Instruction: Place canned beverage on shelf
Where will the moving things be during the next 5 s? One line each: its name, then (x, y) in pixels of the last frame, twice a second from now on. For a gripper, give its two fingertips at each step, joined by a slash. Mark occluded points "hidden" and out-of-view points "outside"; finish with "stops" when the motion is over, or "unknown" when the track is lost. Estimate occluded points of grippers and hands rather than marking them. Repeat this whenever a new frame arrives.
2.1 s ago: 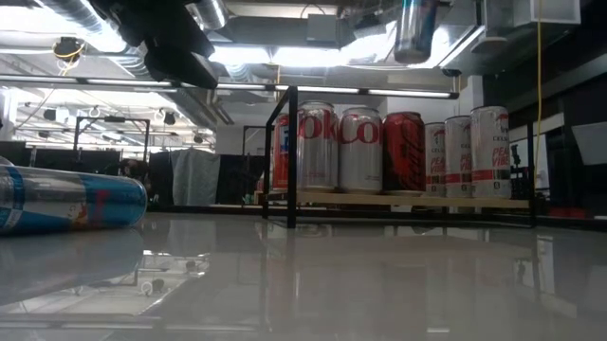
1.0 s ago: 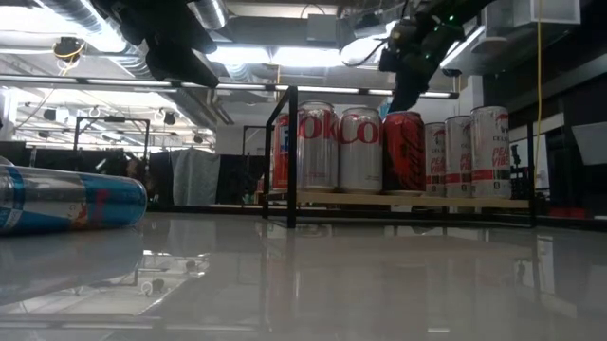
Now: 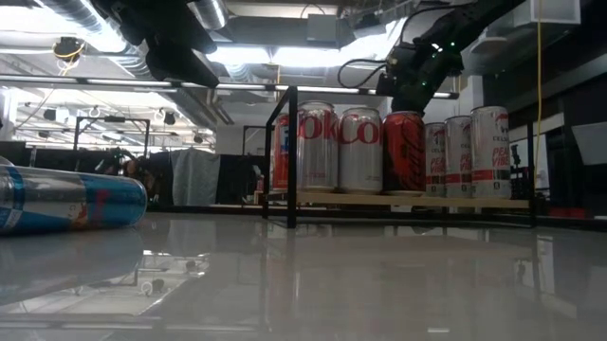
robot's left gripper: (219, 85)/(216, 55) (219, 85)/(216, 55) (219, 85)/(216, 55) (219, 85)/(216, 55) (219, 85)/(216, 55) (219, 85)/(216, 55) (219, 85)/(216, 55) (219, 85)/(216, 55) (221, 83)/(219, 52) (221, 73)/(233, 34) (139, 92)/(165, 65)
robot's right gripper: (383, 142)/(382, 146) (386, 144)/(385, 148) (387, 141)/(386, 146) (392, 139)/(391, 145) (391, 138)/(389, 143) (389, 137)/(387, 143) (389, 138)/(387, 143) (389, 136)/(387, 143) (393, 137)/(392, 142) (395, 121)/(394, 125) (405, 81)/(405, 87)

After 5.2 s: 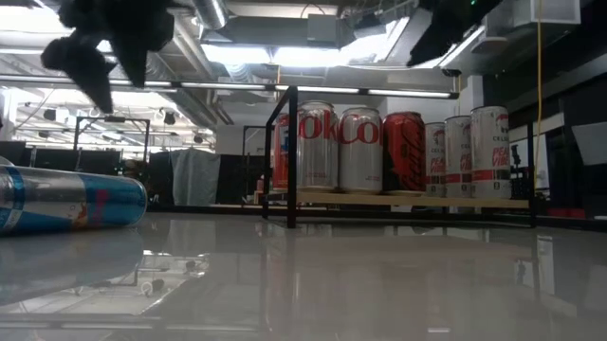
blue and silver Red Bull can: (69, 200) (69, 200) (72, 200) (158, 186) (304, 126) (393, 112) (422, 137) (423, 148) (424, 159) stops
robot's left gripper: (112, 114)/(141, 91) (99, 170)/(128, 165) (91, 205)/(119, 213) (156, 208)/(177, 202) (332, 84)/(351, 64) (391, 86)/(412, 66) (423, 104)/(449, 91) (425, 117)/(450, 106) (422, 136)/(447, 130) (421, 140)/(446, 135) (421, 140)/(446, 136)
robot's right gripper: (409, 57)/(408, 68) outside/(388, 18) outside outside/(393, 24) (454, 4)/(402, 48) outside/(390, 40) outside/(393, 47) (458, 18)/(413, 61) (450, 54)/(414, 85) (446, 72)/(419, 97) (451, 112)/(422, 126)

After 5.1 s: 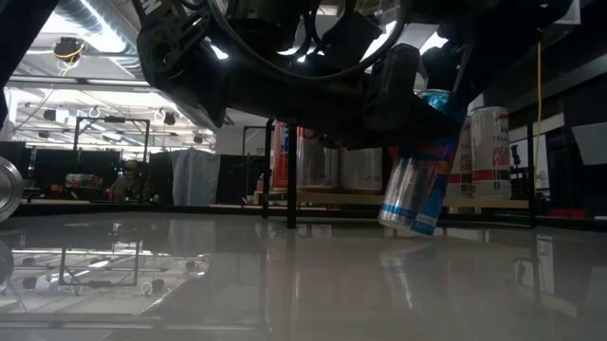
blue and silver Red Bull can: (424, 163) (423, 163) (423, 163) (460, 132) (487, 96) (489, 82) (467, 108) (445, 133) (428, 152) (424, 156) hidden
robot's left gripper: (421, 141)/(446, 136) (421, 139)/(446, 134) (421, 140)/(450, 134) (421, 143)/(458, 135) (422, 141)/(459, 133) (432, 100)/(472, 76) (420, 18)/outside (370, 7)/outside (314, 6)/outside (312, 16)/outside (312, 16)/outside
robot's right gripper: (452, 111)/(423, 125) (446, 123)/(423, 133) (449, 122)/(428, 131) (476, 99)/(448, 111) (512, 38)/(475, 55) (509, 44)/(480, 55) (476, 74)/(453, 78) (456, 101)/(435, 104) (438, 128)/(417, 130) (429, 135)/(409, 136) (419, 135)/(400, 135)

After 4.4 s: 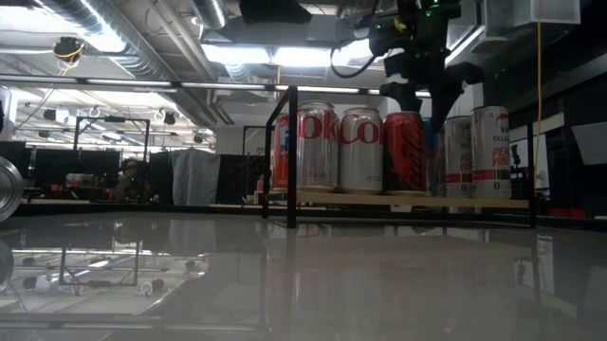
robot's left gripper: (311, 17)/outside (312, 16)/outside (312, 16)/outside (312, 16)/outside (312, 16)/outside (312, 16)/outside (312, 16)/outside (312, 10)/outside (293, 12)/outside outside outside
robot's right gripper: (431, 135)/(411, 136) (423, 135)/(403, 135) (420, 135)/(401, 135) (424, 136)/(405, 136) (425, 136)/(403, 136) (426, 137)/(401, 136) (419, 132)/(396, 130) (415, 96)/(397, 97) (403, 51)/(384, 67) (380, 8)/(352, 27) outside/(338, 14)

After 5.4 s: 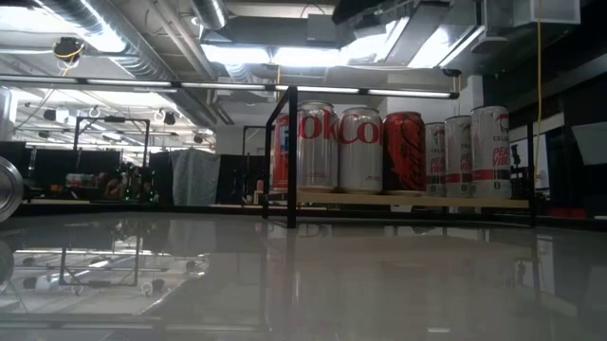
blue and silver Red Bull can: hidden hidden hidden hidden hidden hidden hidden (63, 28) (224, 66) (382, 109) (360, 132)
robot's left gripper: outside outside outside outside outside outside outside outside (275, 40)/(288, 9) (360, 105)/(359, 90) (328, 139)/(318, 135)
robot's right gripper: (368, 4)/(336, 22) (369, 4)/(337, 22) (369, 4)/(337, 22) (369, 4)/(337, 22) (369, 4)/(337, 22) (369, 4)/(337, 22) (381, 22)/(351, 35) outside/(394, 20) outside/(447, 26) outside/(468, 21) outside/(456, 24)

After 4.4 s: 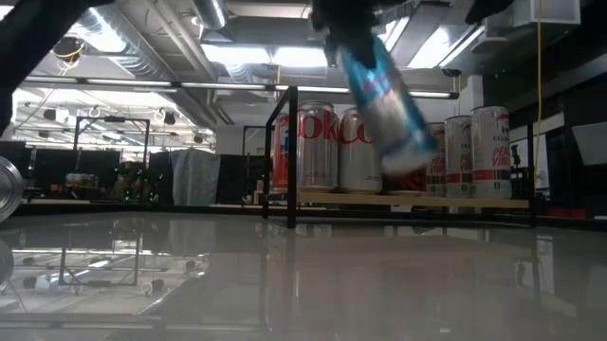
blue and silver Red Bull can: (386, 104) (364, 127) (343, 150) (330, 164) stops
robot's left gripper: (367, 86)/(369, 67) (332, 135)/(323, 130) (330, 138)/(315, 136) (334, 141)/(319, 140) (337, 140)/(319, 139) (332, 121)/(318, 117) (291, 49)/(277, 27) outside (197, 37)/(186, 11) (196, 69)/(181, 41) (199, 67)/(185, 38)
robot's right gripper: outside/(468, 22) outside/(458, 21) (471, 6)/(451, 32) (471, 7)/(450, 33) (471, 7)/(450, 33) (470, 7)/(449, 32) (420, 1)/(407, 28) outside/(355, 34) (338, 40)/(322, 66) (333, 76)/(317, 94) (337, 116)/(320, 128)

